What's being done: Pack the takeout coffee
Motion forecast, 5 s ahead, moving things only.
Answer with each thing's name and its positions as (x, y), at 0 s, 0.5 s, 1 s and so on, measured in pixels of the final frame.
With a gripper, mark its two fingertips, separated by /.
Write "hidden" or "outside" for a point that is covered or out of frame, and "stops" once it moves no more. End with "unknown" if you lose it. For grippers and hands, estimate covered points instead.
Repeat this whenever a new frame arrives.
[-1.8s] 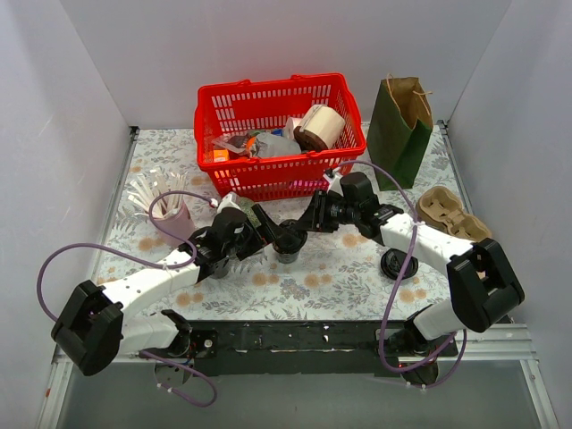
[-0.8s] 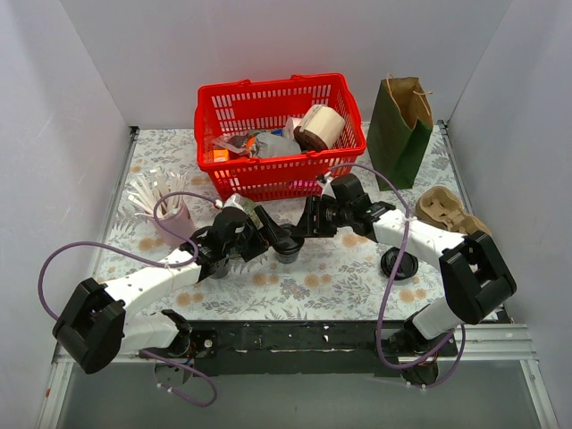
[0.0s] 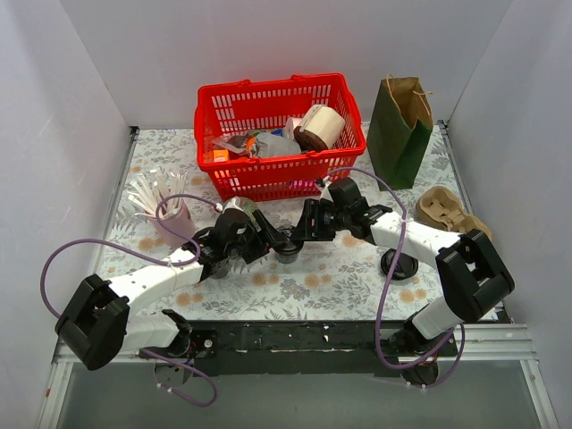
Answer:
dark translucent coffee cup: (287, 248) (287, 248) (289, 247) (291, 246) (293, 245) (294, 245) (295, 244) (296, 243) stops
black cup lid: (287, 240) (287, 240) (289, 239) (292, 239) (294, 237) (295, 237) (296, 236) stops
robot's left gripper: (268, 249)/(284, 238) (271, 249)/(282, 241) (276, 247)/(283, 241) (277, 245)/(284, 240) (270, 249)/(288, 238) (276, 244)/(286, 236) (282, 239)/(285, 237) (281, 241)/(286, 237) (280, 243)/(287, 237) (278, 244)/(289, 235) (273, 241)/(297, 227)
robot's right gripper: (291, 237)/(303, 238) (292, 238)/(302, 238) (295, 237)/(302, 237) (297, 237)/(311, 237) (298, 233)/(315, 234) (296, 229)/(311, 231) (298, 230)/(309, 231) (301, 229)/(311, 231) (302, 230)/(312, 231) (303, 228)/(314, 230) (302, 218)/(319, 221)

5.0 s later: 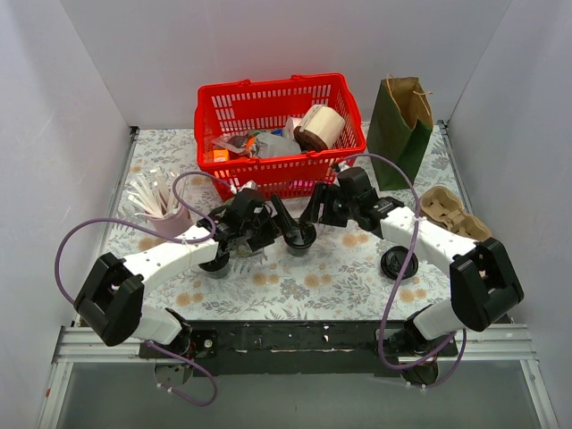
robot's left gripper: (273, 240)/(297, 226) (267, 225)/(292, 212) (265, 228)/(292, 217) (271, 231)/(295, 220) (279, 231)/(295, 221) (283, 231)/(294, 224) (285, 232)/(295, 226) (278, 238)/(298, 226) (275, 241)/(295, 228) (279, 252)/(294, 242) (288, 247)/(293, 244)
robot's right gripper: (301, 217)/(319, 220) (337, 192)/(362, 198) (359, 202)/(384, 205) (312, 220)/(330, 219) (301, 224)/(317, 225) (303, 223)/(313, 225) (305, 227)/(308, 227) (303, 229)/(317, 232) (304, 228)/(319, 230) (304, 242)/(314, 244) (305, 243)/(311, 245)

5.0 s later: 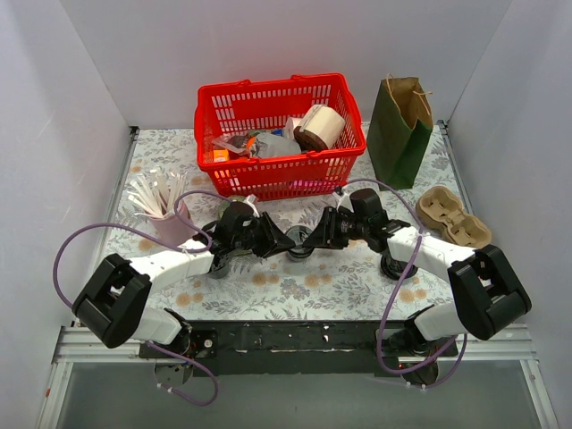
dark translucent coffee cup: (299, 247) (296, 243) (293, 238) (290, 236) (287, 235) (287, 233) (295, 238) (306, 245) (316, 252) (328, 255) (340, 259)
black cup lid: (299, 241) (295, 249) (291, 257) (287, 265) (283, 271) stops
robot's left gripper: (288, 247)/(293, 244) (278, 253)/(292, 244) (276, 249)/(296, 238) (268, 248)/(292, 236) (264, 252)/(288, 239) (258, 250)/(281, 238) (251, 255)/(274, 242) (250, 256)/(273, 245) (248, 261)/(273, 250) stops
robot's right gripper: (305, 243)/(311, 244) (305, 240)/(317, 241) (301, 235)/(315, 229) (293, 253)/(303, 235) (296, 243)/(309, 226) (295, 241)/(306, 231) (296, 230)/(297, 230) (310, 229)/(310, 229) (324, 246)/(334, 244) (310, 243)/(326, 239) (343, 240)/(366, 241)

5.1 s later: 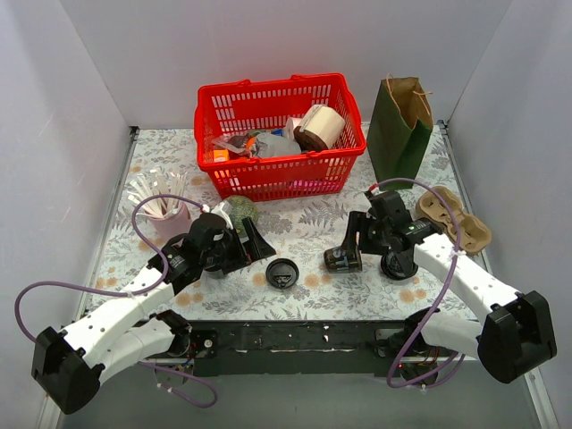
dark translucent coffee cup: (343, 260) (347, 246) (354, 234) (360, 237) hidden (361, 236) stops
black cup lid: (282, 273) (282, 273) (282, 273) (282, 273) (282, 273) hidden hidden (283, 274) (295, 240) (298, 234) (297, 236)
robot's left gripper: (250, 262)/(275, 251) (250, 262)/(275, 251) (249, 261)/(274, 250) (246, 262)/(271, 251) (243, 263)/(268, 251) (239, 259)/(264, 247) (239, 260)/(264, 247) (242, 257)/(267, 245) (263, 238)/(281, 240) (282, 229)/(286, 250) (290, 238)/(288, 246)
robot's right gripper: (342, 247)/(361, 250) (344, 239)/(344, 239) (344, 226)/(344, 226) (341, 236)/(349, 234) (312, 244)/(325, 227) (290, 296)/(287, 282) (286, 293)/(284, 281) (282, 291)/(282, 291) (298, 241)/(298, 241) (308, 230)/(308, 230) (309, 229)/(309, 229)

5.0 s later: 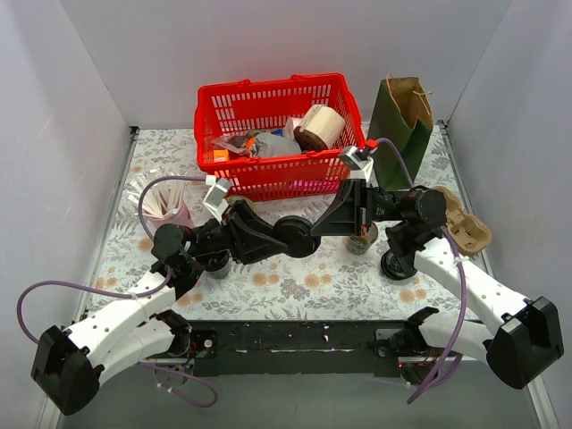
dark translucent coffee cup: (361, 236) (361, 236) (361, 236) (361, 236) (361, 236) (361, 236) (360, 236) (357, 236) (335, 244) (302, 259) (301, 262)
black cup lid: (297, 236) (291, 236) (294, 232) (296, 232) (335, 211) (368, 197) (385, 197) (389, 197) (381, 202) (357, 213) (335, 226)
robot's left gripper: (290, 238)/(288, 245) (285, 237)/(284, 240) (290, 233)/(289, 235) (292, 233)/(292, 235) (285, 224)/(294, 229) (299, 226)/(324, 221) (330, 231)/(350, 230) (344, 230)/(349, 230) (316, 242)/(317, 242) (286, 254)/(288, 253) (277, 259)/(297, 259)
robot's right gripper: (309, 229)/(309, 229) (306, 222)/(300, 218) (301, 223)/(301, 214) (302, 228)/(303, 225) (317, 211)/(319, 210) (373, 196)/(376, 196) (388, 196)/(393, 196) (390, 196)/(395, 196) (385, 199)/(390, 198) (358, 212)/(361, 211) (341, 219)/(344, 217)

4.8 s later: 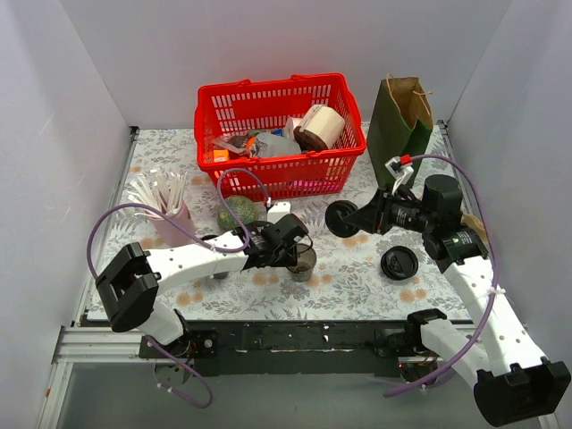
black cup lid: (342, 219) (322, 238) (307, 247) (303, 250) (303, 251) (304, 253) (304, 255) (301, 256) stops
robot's left gripper: (282, 258)/(292, 258) (266, 253)/(299, 250) (256, 265)/(285, 257) (267, 259)/(292, 246) (270, 256)/(294, 242) (272, 259)/(297, 245) (274, 262)/(299, 248) (278, 264)/(302, 249) (278, 264)/(300, 251) (278, 266)/(298, 252) (278, 266)/(296, 254)
robot's right gripper: (344, 217)/(347, 216) (324, 235)/(327, 233) (307, 245)/(310, 244) (305, 246)/(308, 246) (305, 246)/(309, 246) (308, 247)/(316, 248) (310, 251)/(318, 251) (306, 254)/(316, 254) (303, 257)/(315, 255) (301, 260)/(314, 256) (300, 259)/(313, 255)

